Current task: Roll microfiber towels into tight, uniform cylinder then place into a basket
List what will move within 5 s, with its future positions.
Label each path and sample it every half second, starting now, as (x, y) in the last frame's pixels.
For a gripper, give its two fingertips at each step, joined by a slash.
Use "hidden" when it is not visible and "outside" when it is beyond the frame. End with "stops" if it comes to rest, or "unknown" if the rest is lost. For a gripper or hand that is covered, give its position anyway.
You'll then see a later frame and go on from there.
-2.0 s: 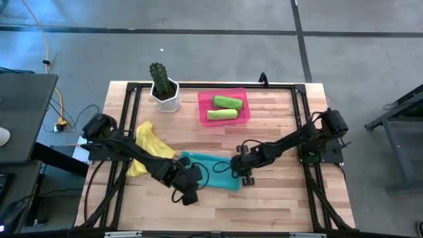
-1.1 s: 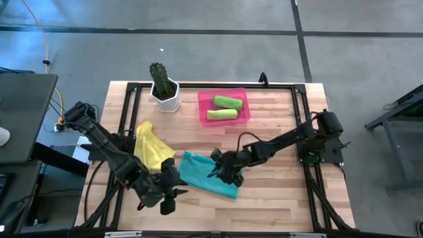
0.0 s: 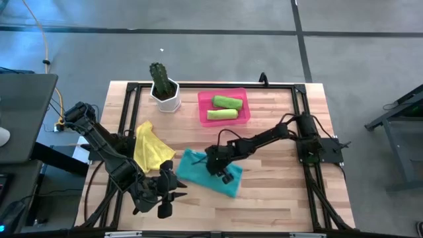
teal microfiber towel: (209, 173) (214, 169) (220, 162) (220, 162) (218, 162) (216, 162) (216, 162) (214, 162) (224, 163) stops
robot's left gripper: (188, 188)/(188, 193) (188, 187)/(188, 193) (188, 187)/(188, 193) (188, 187)/(188, 193) (188, 187)/(188, 193) (188, 187)/(188, 193) (187, 187)/(187, 192) (187, 187)/(187, 193) (188, 186)/(188, 192) (193, 179)/(194, 184) (193, 183)/(193, 188)
robot's right gripper: (211, 174)/(208, 169) (215, 169)/(216, 165) (215, 160)/(213, 155) (217, 164)/(213, 160) (215, 164)/(215, 159) (207, 164)/(208, 159) (221, 167)/(217, 162) (215, 169)/(217, 164) (220, 167)/(220, 161) (225, 176)/(225, 171) (238, 203)/(238, 198)

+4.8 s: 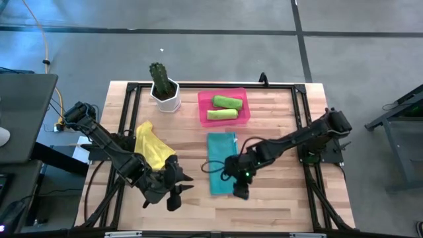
robot's left gripper: (194, 181)/(194, 186) (193, 182)/(193, 187) (204, 177)/(204, 185) (213, 184)/(212, 191) (216, 185)/(213, 192) (214, 189)/(210, 196) (214, 187)/(211, 194) (215, 189)/(211, 196) (212, 188)/(209, 195) (209, 194)/(209, 195) (210, 198)/(210, 198)
robot's right gripper: (234, 196)/(235, 191) (241, 202)/(238, 197) (243, 188)/(240, 183) (240, 191)/(238, 186) (243, 192)/(240, 187) (240, 194)/(237, 189) (239, 192)/(236, 188) (238, 193)/(236, 188) stops

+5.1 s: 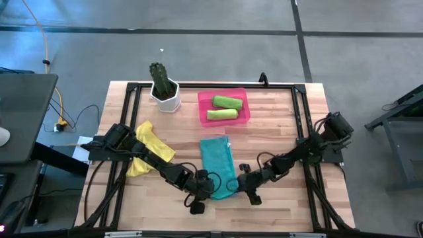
robot's left gripper: (210, 198)/(210, 198) (210, 201)/(210, 201) (206, 191)/(206, 192) stops
robot's right gripper: (236, 191)/(236, 191) (235, 190)/(235, 190) (234, 188)/(234, 188) (233, 186)/(233, 184) (234, 191)/(232, 187) (230, 189)/(229, 185) (229, 186)/(227, 182) (231, 188)/(229, 184) (231, 185)/(229, 181) (233, 192)/(230, 186) (229, 188)/(226, 181)

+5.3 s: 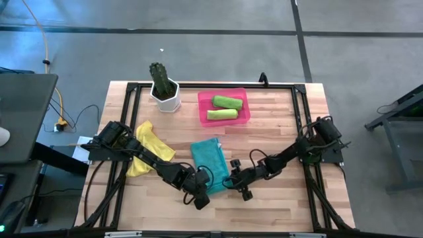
robot's left gripper: (205, 192)/(205, 192) (204, 192)/(204, 193) (204, 192)/(205, 193) (204, 193)/(205, 193) (204, 195)/(204, 195) (203, 191)/(203, 193) (211, 194)/(210, 200) (211, 190)/(211, 196) (208, 184)/(207, 190) (207, 187)/(207, 193) (206, 189)/(206, 195)

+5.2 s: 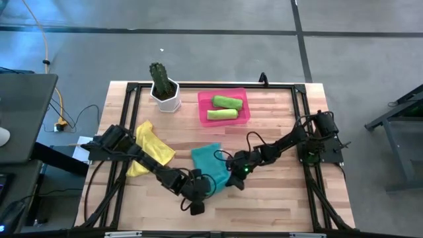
robot's left gripper: (206, 194)/(207, 197) (206, 196)/(206, 196) (207, 196)/(207, 196) (207, 197)/(207, 197) (207, 197)/(207, 197) (207, 198)/(207, 198) (208, 197)/(208, 198) (202, 191)/(202, 192) stops
robot's right gripper: (227, 185)/(227, 185) (228, 186)/(226, 181) (229, 188)/(225, 183) (230, 191)/(225, 182) (229, 190)/(227, 185) (229, 187)/(229, 187) (228, 182)/(228, 182) (224, 181)/(224, 181) (223, 182)/(223, 180) (226, 181)/(224, 175) (221, 192)/(217, 186)

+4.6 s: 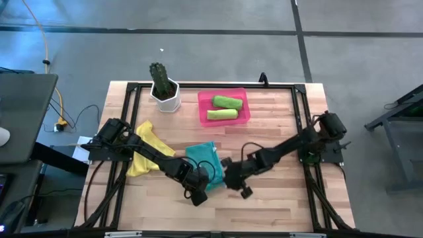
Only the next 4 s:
teal microfiber towel: (205, 166) (205, 166) (204, 165) (204, 165) (209, 167) (214, 168) (222, 167) (223, 167) (229, 173)
robot's left gripper: (200, 190)/(200, 191) (200, 190)/(200, 190) (200, 190)/(200, 190) (200, 191)/(200, 192) (201, 180)/(201, 184) (202, 182)/(201, 186) (203, 176)/(202, 181) (206, 164)/(204, 169) (208, 169)/(207, 174)
robot's right gripper: (226, 187)/(222, 182) (221, 192)/(218, 186) (218, 184)/(216, 178) (219, 182)/(219, 180) (222, 189)/(222, 189) (222, 188)/(222, 188) (221, 188)/(221, 187) (223, 189)/(223, 189) (234, 196)/(235, 196)

